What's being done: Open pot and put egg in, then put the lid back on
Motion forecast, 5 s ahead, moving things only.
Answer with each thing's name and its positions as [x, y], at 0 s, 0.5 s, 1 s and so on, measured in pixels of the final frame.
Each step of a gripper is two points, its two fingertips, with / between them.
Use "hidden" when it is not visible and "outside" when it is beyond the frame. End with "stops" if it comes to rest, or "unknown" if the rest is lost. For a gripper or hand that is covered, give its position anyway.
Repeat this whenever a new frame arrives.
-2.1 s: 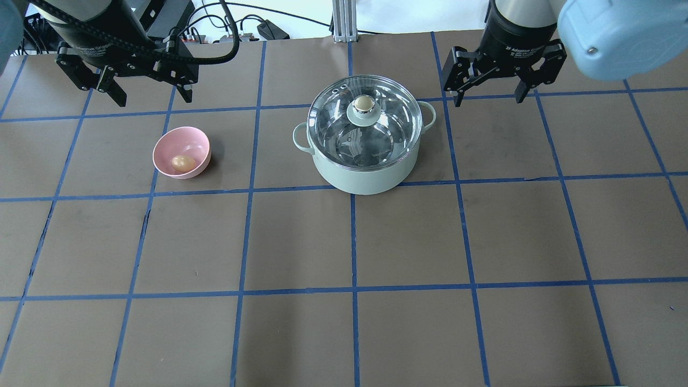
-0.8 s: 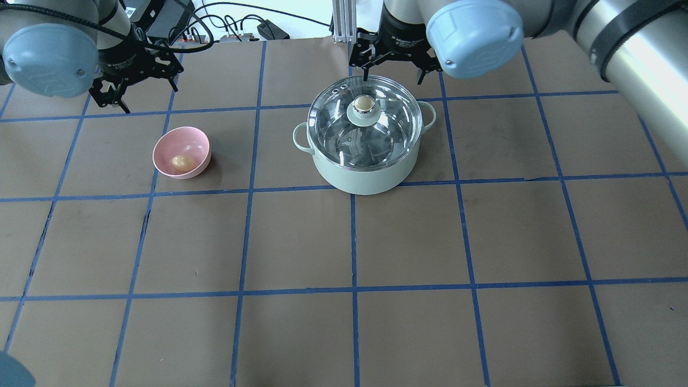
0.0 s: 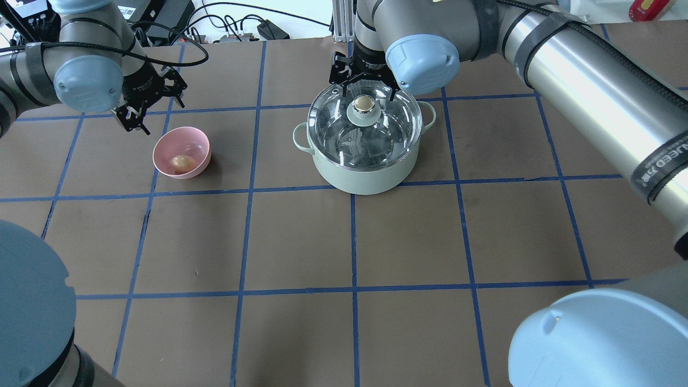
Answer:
glass pot lid: [364, 121] [364, 121] [364, 121] [363, 121] [361, 120] [392, 108] [429, 102] [474, 104] [499, 105] stops
brown egg: [183, 163] [183, 163] [183, 163] [183, 163] [183, 163] [183, 163] [183, 163] [183, 163] [181, 158] [180, 144] [205, 124]
robot's left gripper: [149, 132]/[180, 107] [158, 157]/[188, 133] [157, 169]/[186, 145] [161, 172]/[188, 147] [165, 169]/[190, 145] [171, 171]/[192, 150] [178, 171]/[197, 153] [176, 170]/[191, 156] [177, 168]/[190, 156] [167, 156]/[182, 144] [191, 124]/[209, 113]
robot's right gripper: [344, 99]/[386, 104] [338, 107]/[379, 111] [340, 114]/[376, 117] [344, 117]/[371, 119] [346, 116]/[369, 117] [359, 101]/[383, 101] [429, 93]/[454, 90] [477, 97]/[502, 92] [482, 101]/[507, 95] stops

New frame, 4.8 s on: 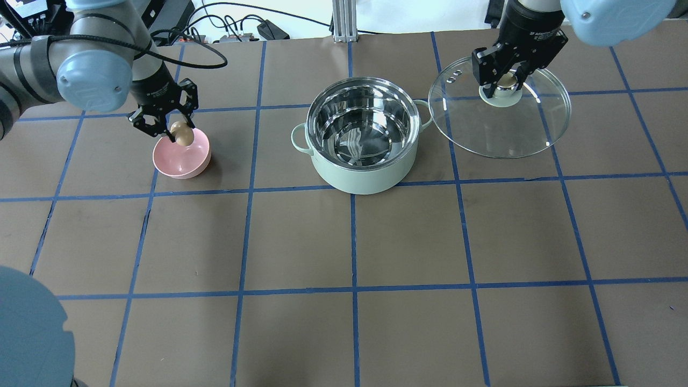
brown egg: [183, 133] [235, 112] [278, 102] [293, 103] [325, 102] [345, 110] [357, 122] [363, 132] [364, 137] stops
robot's left gripper: [173, 140]/[190, 128] [224, 115]/[244, 105] [275, 105]/[295, 95] [280, 106]/[302, 103] [314, 100]/[334, 94] [346, 111]/[366, 103] [348, 123]/[367, 116] [354, 132]/[373, 125] [356, 139]/[374, 133] stops

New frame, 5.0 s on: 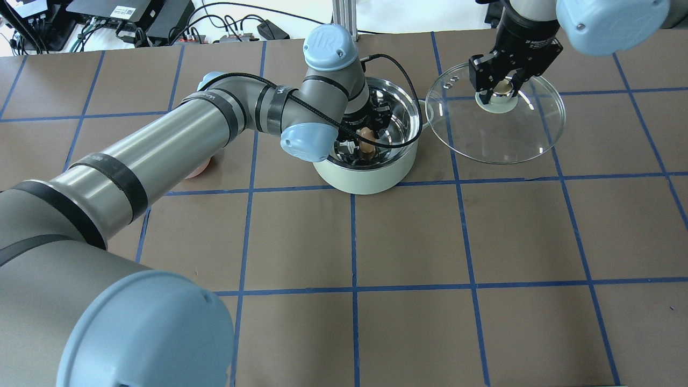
glass pot lid: [496, 112] [496, 112] [496, 111] [495, 107] [466, 96] [419, 106] [372, 116] [358, 122] stops
brown egg: [367, 138] [372, 138] [388, 142] [394, 143] stops
robot's left gripper: [358, 142]/[376, 136] [361, 143]/[387, 133] [358, 125]/[391, 115] [329, 100]/[368, 90] [250, 89]/[295, 83] [172, 92]/[226, 92] [144, 89]/[202, 97] [154, 89]/[211, 96] [150, 87]/[208, 95] [147, 87]/[205, 93] [146, 95]/[205, 97]
robot's right gripper: [479, 107]/[503, 102] [479, 107]/[503, 101] [479, 107]/[504, 101] [478, 102]/[502, 97] [451, 92]/[475, 88] [385, 94]/[410, 91] [344, 111]/[367, 109] [342, 119]/[364, 117] stops

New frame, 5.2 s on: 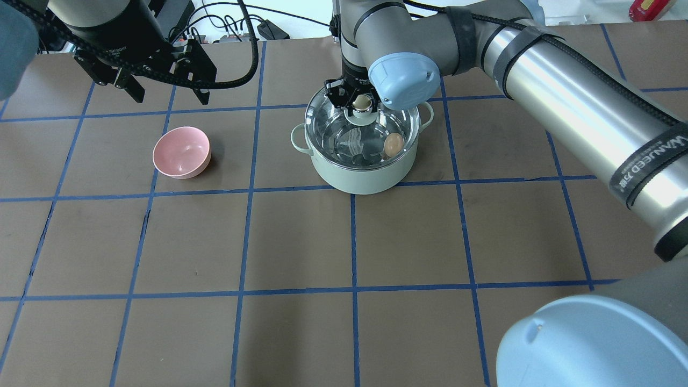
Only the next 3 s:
robot's right gripper: [347, 118]/[369, 115] [348, 117]/[370, 113] [348, 115]/[370, 112] [341, 105]/[383, 98] [395, 95]/[442, 93] [461, 104]/[514, 106] [468, 105]/[522, 106]

